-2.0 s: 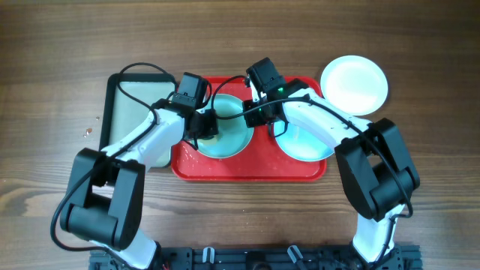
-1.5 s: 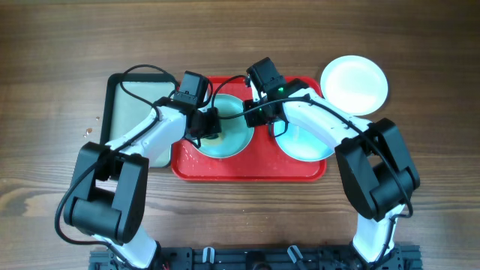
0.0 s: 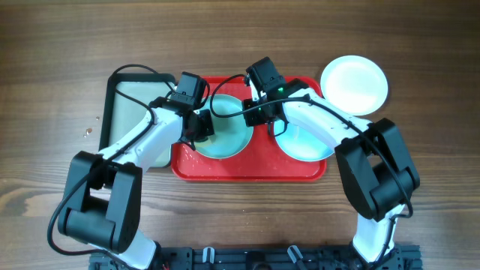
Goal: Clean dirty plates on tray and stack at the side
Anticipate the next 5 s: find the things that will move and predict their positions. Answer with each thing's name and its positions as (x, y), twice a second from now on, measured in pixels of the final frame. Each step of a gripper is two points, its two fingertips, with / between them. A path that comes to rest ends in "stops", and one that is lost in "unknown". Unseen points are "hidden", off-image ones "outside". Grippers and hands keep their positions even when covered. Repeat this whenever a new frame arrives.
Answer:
mint green plate: (220, 127) (221, 126) (221, 127) (219, 127) (219, 127) (218, 126) (218, 126) (218, 126) (218, 126) (216, 128) (215, 95)
yellow-green sponge: (205, 133) (224, 131) (234, 127) (149, 125) (145, 127) (137, 126) (137, 133) stops
robot's left gripper: (202, 131)/(202, 131) (215, 129)/(216, 129) (238, 131)/(238, 131) (149, 120)/(149, 120) (142, 123)/(142, 123) (134, 122)/(134, 122) (129, 130)/(129, 130) (130, 128)/(130, 128) (133, 124)/(133, 124) stops
robot's right gripper: (251, 116)/(251, 116) (251, 115)/(252, 115) (251, 115)/(252, 115) (251, 115)/(251, 115) (251, 115)/(251, 115) (250, 115)/(251, 114) (248, 116)/(253, 115) (249, 115)/(251, 115) (244, 120)/(250, 119) (247, 120)/(247, 120) (255, 97)/(256, 96)

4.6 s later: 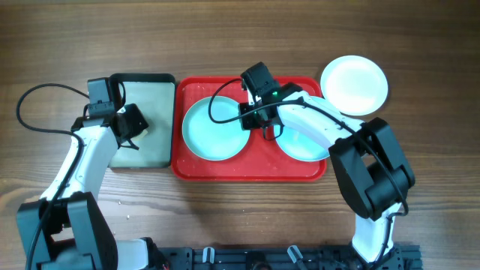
mint green plate: (216, 128) (215, 87) (198, 76) (157, 63) (143, 49) (140, 46) stops
robot's right gripper: (247, 120)/(248, 120) (250, 77)/(250, 77) (238, 64)/(238, 64) (194, 49)/(194, 49) (163, 37)/(164, 36) (155, 30)/(155, 30) stops

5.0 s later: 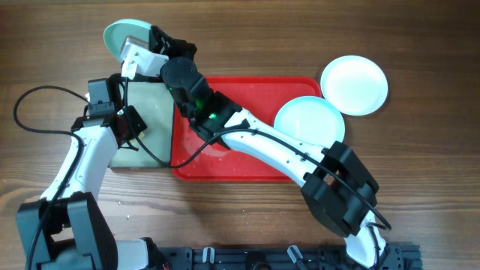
mint green plate: (137, 45) (164, 71) (283, 46) (365, 83) (356, 84) stops
light blue plate: (309, 128) (309, 128) (309, 128) (309, 128) (309, 128) (309, 128) (292, 127) (270, 126) (249, 125) (245, 124) (245, 124)
robot's right gripper: (154, 29)/(154, 28) (193, 53)/(193, 52) (321, 39)/(321, 39) (403, 90)/(403, 90) (371, 101)/(390, 114) (336, 128)/(344, 130) (342, 127)/(347, 128) (295, 120)/(295, 120) (270, 117)/(286, 115) (262, 117)/(293, 113) (262, 116)/(293, 112)

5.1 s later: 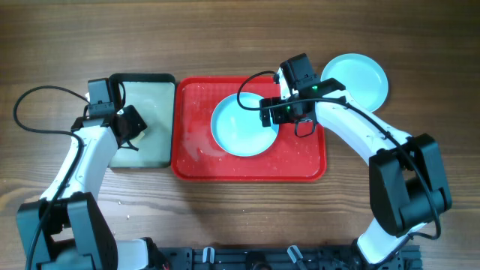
light blue plate: (245, 124) (245, 124) (245, 124) (245, 124) (245, 124) (241, 125) (240, 125) (238, 125) (234, 126) (234, 125) (238, 124)
yellow-green sponge: (137, 133) (139, 127) (156, 86) (214, 90) (218, 99) stops
robot's left gripper: (129, 127)/(129, 127) (131, 125)/(131, 125) (148, 82)/(148, 82) (213, 93)/(213, 93) (218, 100)/(218, 100) stops
robot's right gripper: (262, 116)/(293, 112) (259, 110)/(290, 106) (267, 113)/(286, 111) (276, 118)/(281, 118) (276, 119)/(280, 119) (273, 122)/(275, 122) (270, 113)/(273, 112) (269, 118)/(270, 118) (259, 118)/(267, 120) (264, 115)/(267, 114) (269, 118)/(269, 118)

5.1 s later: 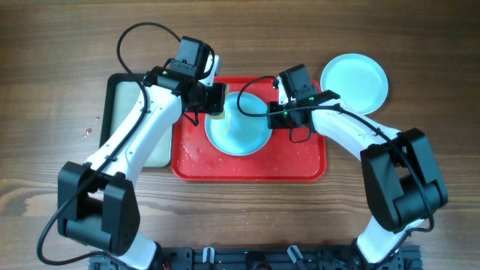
yellow-green sponge: (220, 102) (220, 102) (219, 103) (219, 103) (219, 103) (219, 103) (219, 103) (219, 105) (221, 115) (228, 126) (237, 126)
robot's left gripper: (218, 102)/(218, 102) (218, 105)/(218, 105) (218, 103)/(218, 103) (218, 102)/(218, 102) (218, 102)/(218, 102) (218, 102)/(218, 102) (218, 102)/(218, 102) (218, 103)/(218, 103) (224, 115)/(224, 115) (230, 126)/(230, 126) (246, 128)/(246, 128)

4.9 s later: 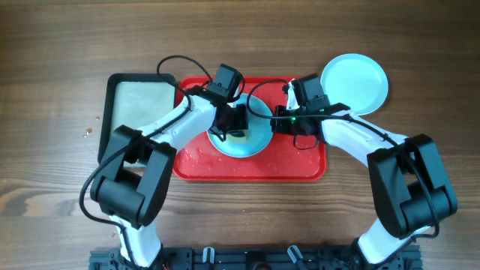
yellow-green sponge: (238, 127) (234, 121) (230, 121) (224, 132) (232, 133) (250, 129) (256, 125) (247, 122) (237, 119) (211, 118) (174, 119)
robot's left gripper: (241, 127)/(241, 127) (238, 115)/(238, 115) (227, 119)/(227, 119) (218, 135)/(218, 135) (229, 139)/(229, 139) (249, 139)/(249, 139) (248, 119)/(248, 119) (222, 126)/(222, 126) (233, 116)/(233, 116) (247, 115)/(248, 115) (243, 106)/(243, 106)

